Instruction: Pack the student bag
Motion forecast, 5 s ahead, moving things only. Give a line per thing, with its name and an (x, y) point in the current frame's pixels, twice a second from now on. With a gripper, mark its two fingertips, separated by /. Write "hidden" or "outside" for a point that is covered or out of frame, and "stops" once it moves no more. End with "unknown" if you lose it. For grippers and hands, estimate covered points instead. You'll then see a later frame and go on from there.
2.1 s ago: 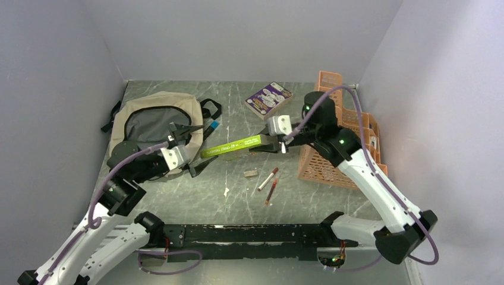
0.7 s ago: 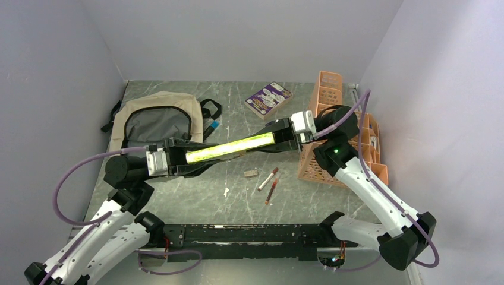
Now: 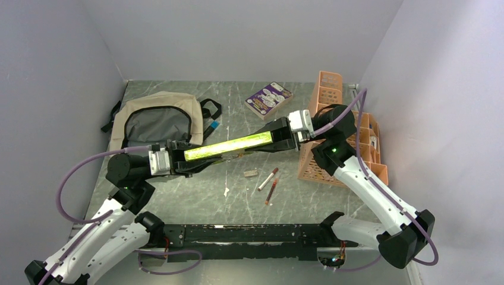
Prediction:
green book: (229, 148) (224, 123) (185, 114) (132, 110) (99, 109) (108, 114) (118, 119) (137, 129) (167, 142) (178, 144) (176, 138)
beige and grey backpack: (157, 134) (157, 134) (158, 134) (159, 134) (160, 134) (161, 133) (162, 132) (170, 131) (181, 128) (184, 130) (185, 130)
robot's left gripper: (221, 149)/(222, 156) (220, 137)/(222, 143) (191, 110)/(197, 110) (126, 122)/(132, 119) (103, 129)/(109, 125) (117, 130)/(124, 126) (123, 132)/(130, 128) (129, 141)/(135, 137) (163, 150)/(167, 147) (176, 151)/(179, 147) (178, 147)/(180, 143)
robot's right gripper: (244, 147)/(243, 140) (248, 135)/(253, 111) (246, 103)/(259, 93) (196, 129)/(207, 122) (161, 146)/(167, 132) (169, 146)/(172, 131) (175, 137)/(175, 136) (193, 123)/(193, 123) (197, 116)/(197, 116) (194, 108)/(194, 107) (194, 107)/(194, 107)

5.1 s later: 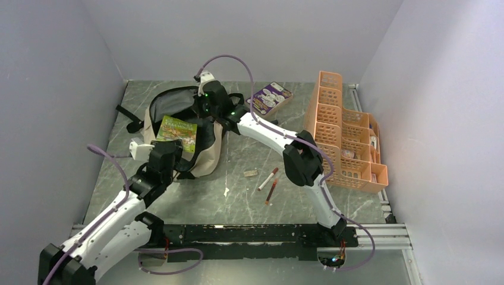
green book: (176, 137) (178, 128) (180, 126) (182, 122) hidden (186, 124) (186, 124) (186, 124) hidden hidden hidden
robot's left gripper: (177, 144)/(179, 139) (180, 129)/(180, 125) (184, 127)/(184, 123) (187, 121)/(188, 117) (193, 113)/(193, 110) (191, 121)/(196, 108) (181, 130)/(188, 112) (160, 148)/(171, 130) (144, 132)/(161, 117) (154, 133)/(173, 123) (161, 137)/(181, 129)
robot's right gripper: (193, 107)/(193, 107) (191, 110)/(191, 110) (190, 111)/(190, 111) (189, 114)/(189, 114) (188, 114)/(188, 114) (188, 113)/(188, 112) (189, 109)/(189, 109) (186, 116)/(189, 113) (191, 124)/(201, 115) (240, 95)/(253, 92) (250, 109)/(261, 104)

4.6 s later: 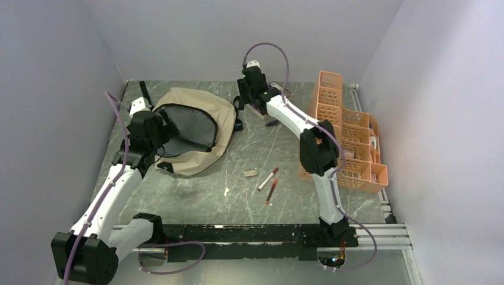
robot's left gripper: (156, 134)/(175, 125) (161, 137)/(181, 128) (164, 138)/(184, 130) (167, 140)/(186, 132) (168, 140)/(187, 132) (170, 140)/(189, 132) stops
robot's right gripper: (246, 98)/(259, 94) (250, 109)/(261, 103) (257, 112)/(267, 105) (278, 117)/(290, 113) (281, 103)/(295, 103) (252, 108)/(266, 108) (247, 109)/(259, 104) (256, 111)/(266, 103) (258, 113)/(265, 107) (261, 110)/(261, 110) (263, 123)/(263, 123)

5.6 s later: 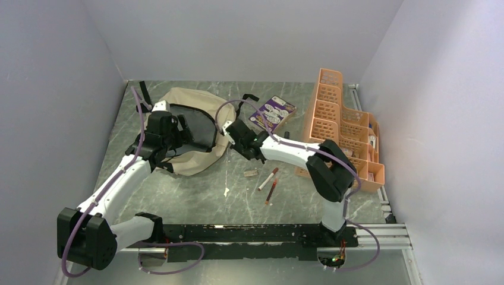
purple book: (272, 114) (273, 113) (275, 112) (277, 112) (279, 111) (276, 121) (274, 132) stops
robot's left gripper: (172, 140)/(192, 134) (172, 138)/(192, 131) (173, 138)/(193, 132) (174, 139)/(193, 133) (174, 139)/(194, 133) (176, 138)/(195, 132) (207, 136)/(222, 132) (229, 140)/(243, 132) (241, 144)/(254, 137) (250, 143)/(258, 139) (256, 138)/(258, 136)
robot's right gripper: (250, 150)/(250, 150) (251, 130)/(260, 124) (260, 131)/(269, 122) (265, 131)/(271, 124) (268, 127)/(268, 127) (265, 142)/(265, 142) (264, 153)/(265, 152) (262, 152)/(262, 152) (261, 152)/(261, 152) (261, 152)/(261, 151) (259, 152)/(263, 148)

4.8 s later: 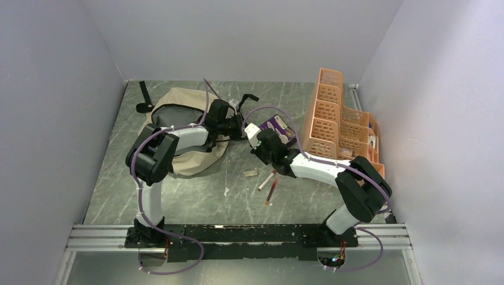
purple book: (275, 133) (272, 127) (254, 104) (230, 84) (228, 99) (235, 117) (236, 128) (236, 134) (239, 135) (242, 134) (244, 133)
robot's left gripper: (256, 138)/(258, 137) (255, 131)/(257, 130) (234, 111)/(237, 110) (205, 89)/(209, 91) (210, 111)/(212, 115) (214, 121)/(215, 127) (216, 126)/(217, 131) (220, 131)/(221, 136) (220, 117)/(225, 141) (227, 125)/(229, 145) (227, 127)/(229, 145)
robot's right gripper: (261, 151)/(262, 150) (254, 145)/(264, 136) (245, 117)/(262, 112) (229, 96)/(248, 90) (244, 120)/(259, 94) (248, 134)/(254, 103) (238, 136)/(238, 116) (238, 133)/(238, 130) (245, 138)/(245, 133) (243, 132)/(244, 127) (244, 134)/(244, 128)

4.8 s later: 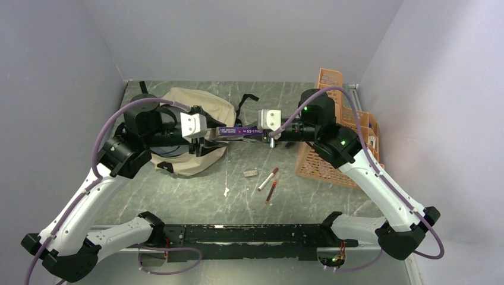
purple book: (244, 133) (245, 133) (241, 128) (219, 113) (148, 91) (114, 95) (106, 96) (106, 96) hidden (141, 120) (170, 128)
robot's left gripper: (227, 127)/(228, 144) (227, 130)/(229, 142) (227, 130)/(228, 135) (208, 118)/(212, 120) (152, 105)/(157, 103) (120, 113)/(126, 110) (116, 114)/(121, 111) (116, 115)/(121, 112) (118, 127)/(123, 124) (144, 133)/(148, 130) (164, 132)/(168, 130)
robot's right gripper: (244, 134)/(244, 128) (244, 134)/(244, 128) (244, 137)/(244, 119) (239, 128)/(245, 104) (220, 125)/(229, 112) (183, 137)/(192, 124) (185, 142)/(192, 127) (187, 138)/(190, 128) (188, 133)/(188, 133) (189, 118)/(189, 118) (189, 113)/(189, 113)

